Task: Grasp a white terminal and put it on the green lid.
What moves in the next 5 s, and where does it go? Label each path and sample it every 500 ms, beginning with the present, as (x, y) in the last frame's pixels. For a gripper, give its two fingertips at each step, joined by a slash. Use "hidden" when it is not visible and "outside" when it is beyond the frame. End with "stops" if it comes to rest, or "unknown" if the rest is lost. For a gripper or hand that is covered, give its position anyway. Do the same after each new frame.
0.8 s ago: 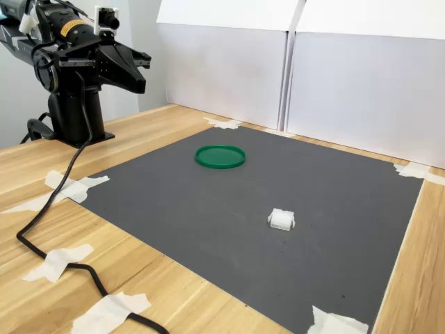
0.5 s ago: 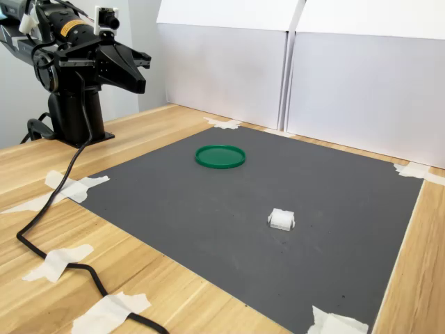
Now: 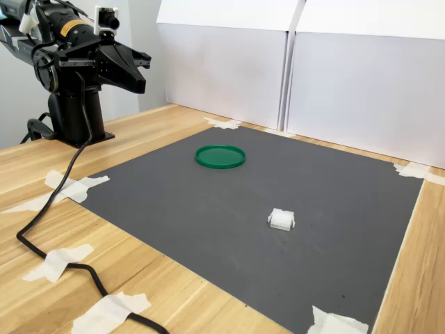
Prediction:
gripper: (142, 89)/(142, 89) (142, 89)/(142, 89) (142, 89)/(142, 89) (145, 89)/(145, 89) (154, 87)/(154, 87) (186, 103)/(184, 104) (250, 132)/(233, 149) (280, 183)/(270, 216) (281, 192)/(271, 227) (280, 198)/(270, 234) (278, 203)/(269, 233)

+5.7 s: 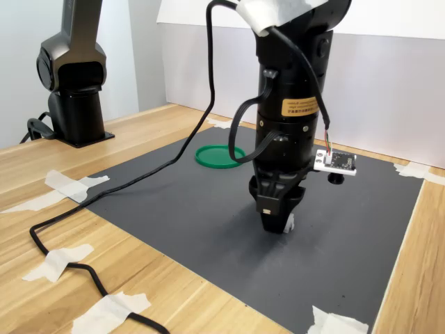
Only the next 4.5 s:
white terminal: (281, 221) (275, 189) (248, 125) (220, 90) (215, 126) (217, 145) (218, 152) stops
gripper: (277, 211)/(272, 228) (273, 202)/(269, 217) (249, 127)/(245, 139) (217, 90)/(217, 98) (211, 121)/(210, 129) (216, 131)/(215, 143) (217, 118)/(215, 126) (170, 62)/(170, 62) (145, 57)/(145, 57) (137, 70)/(137, 70)

